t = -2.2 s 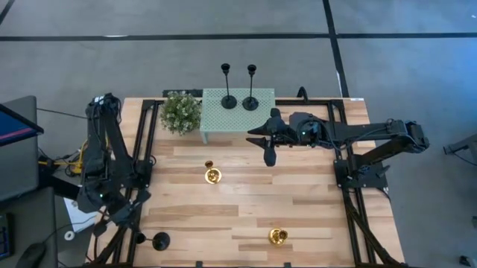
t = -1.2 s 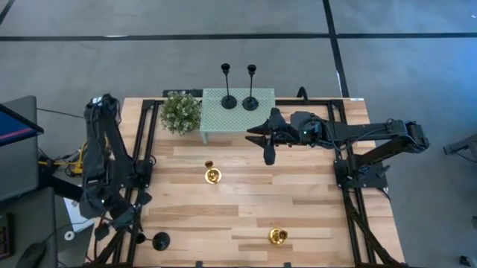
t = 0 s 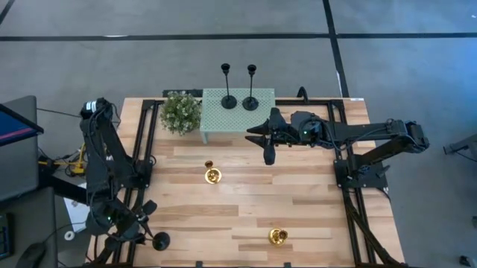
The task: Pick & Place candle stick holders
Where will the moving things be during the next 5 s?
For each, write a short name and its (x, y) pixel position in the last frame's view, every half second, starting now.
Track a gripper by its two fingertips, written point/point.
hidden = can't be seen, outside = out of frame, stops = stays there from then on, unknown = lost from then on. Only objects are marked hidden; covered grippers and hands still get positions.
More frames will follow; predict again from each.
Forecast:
black candlestick holder: (154, 240) (155, 240) (162, 233) (177, 212) (197, 180) (218, 152) (233, 135) (234, 135) (236, 135) (236, 136) (237, 125)
robot's left gripper: (153, 241)/(146, 247) (150, 244)/(149, 245) (151, 232)/(151, 232) (169, 206)/(169, 207) (187, 173)/(187, 174) (219, 137)/(220, 137) (231, 127)/(231, 128) (232, 127)/(232, 127) (235, 129)/(235, 129) (235, 129)/(235, 130) (228, 123)/(228, 127)
robot's right gripper: (246, 137)/(247, 131) (246, 137)/(247, 131) (246, 137)/(247, 131) (248, 142)/(249, 136) (256, 143)/(256, 137) (269, 121)/(270, 117) (253, 132)/(253, 128) (234, 141)/(235, 131) (231, 136)/(231, 132) (231, 133)/(231, 133) (233, 123)/(233, 123)

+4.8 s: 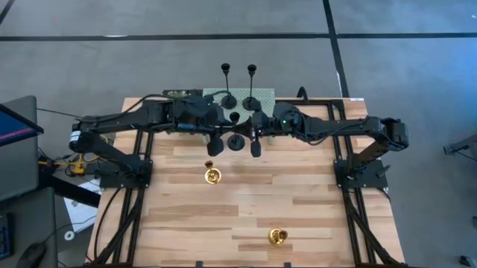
black candlestick holder: (236, 132) (239, 113) (235, 110) (236, 105) stops
robot's left gripper: (232, 125)/(232, 128) (222, 124)/(222, 127) (224, 126)/(224, 129) (223, 126)/(223, 129) (223, 126)/(223, 129) (223, 126)/(223, 129) (210, 135)/(210, 138) (189, 182)/(189, 183) (186, 192)/(186, 192) (190, 197)/(190, 198) (196, 183)/(197, 190)
robot's right gripper: (232, 128)/(232, 128) (236, 108)/(236, 108) (232, 104)/(232, 104) (233, 98)/(233, 98) (233, 100)/(233, 99) (235, 104)/(236, 101) (261, 114)/(262, 107) (287, 142)/(287, 136) (283, 146)/(283, 141) (274, 149)/(275, 145) (280, 141)/(281, 137)

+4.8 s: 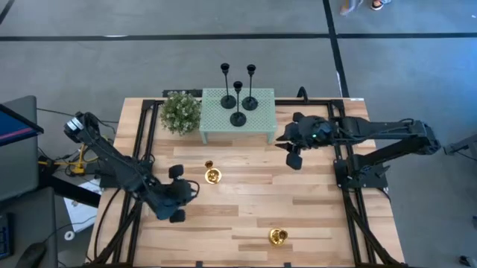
gold candlestick holder: (212, 173) (212, 173) (212, 173) (212, 173) (212, 173) (212, 172) (215, 176) (219, 168) (217, 134) (215, 112) (215, 107)
robot's left gripper: (195, 192)/(195, 196) (202, 175)/(205, 184) (209, 164)/(214, 173) (210, 164)/(215, 173) (210, 164)/(214, 171) (212, 166)/(214, 170) (214, 172)/(214, 172) (222, 171)/(222, 171) (213, 124)/(213, 125) (217, 106)/(217, 106) (216, 102)/(217, 102)
robot's right gripper: (276, 145)/(276, 140) (287, 139)/(288, 135) (290, 141)/(291, 137) stops

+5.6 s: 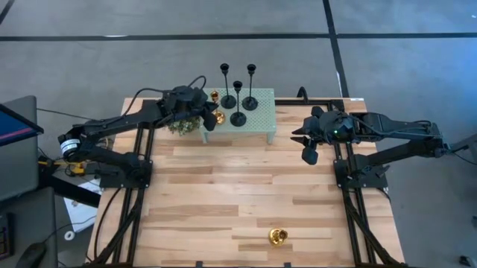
robot's left gripper: (217, 104)/(218, 105) (217, 103)/(219, 105) (216, 101)/(218, 104) (206, 98)/(209, 102) (208, 103)/(211, 107) (195, 106)/(197, 111) (197, 135)/(197, 137) (200, 174)/(200, 174) (196, 187)/(196, 188) stops
robot's right gripper: (291, 138)/(292, 134) (291, 138)/(292, 134) (291, 138)/(292, 134) (291, 138)/(292, 134) (293, 139)/(294, 135) (293, 140)/(295, 135) (288, 137)/(289, 133) (284, 161)/(284, 156) (288, 168)/(288, 163) (289, 167)/(290, 163) (293, 171)/(293, 168)

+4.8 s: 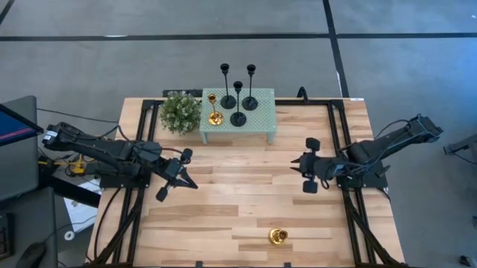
gold candlestick holder: (278, 236) (278, 236) (278, 236) (278, 236) (278, 236) (278, 236) (275, 227) (270, 211) (263, 177) (260, 139) (261, 123)
robot's right gripper: (290, 167)/(291, 163) (296, 187)/(296, 184) (298, 207)/(298, 206) (294, 223)/(294, 223) (284, 237)/(282, 231) (279, 245)/(276, 234) (275, 243)/(275, 240) (269, 223)/(269, 223) (257, 175)/(257, 174) (255, 139)/(255, 139) (255, 119)/(255, 119)

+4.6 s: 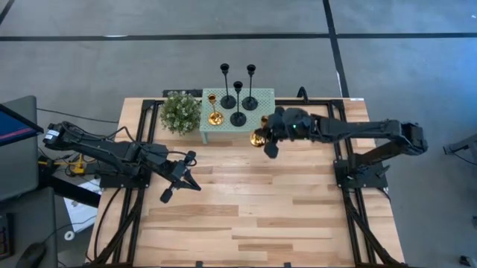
gold candlestick holder: (260, 132) (261, 120) (260, 112) stops
robot's right gripper: (255, 133)/(255, 133) (256, 118)/(256, 118) (256, 111)/(256, 111) (251, 110)/(251, 110) (253, 109)/(253, 109) (257, 107)/(257, 107) stops

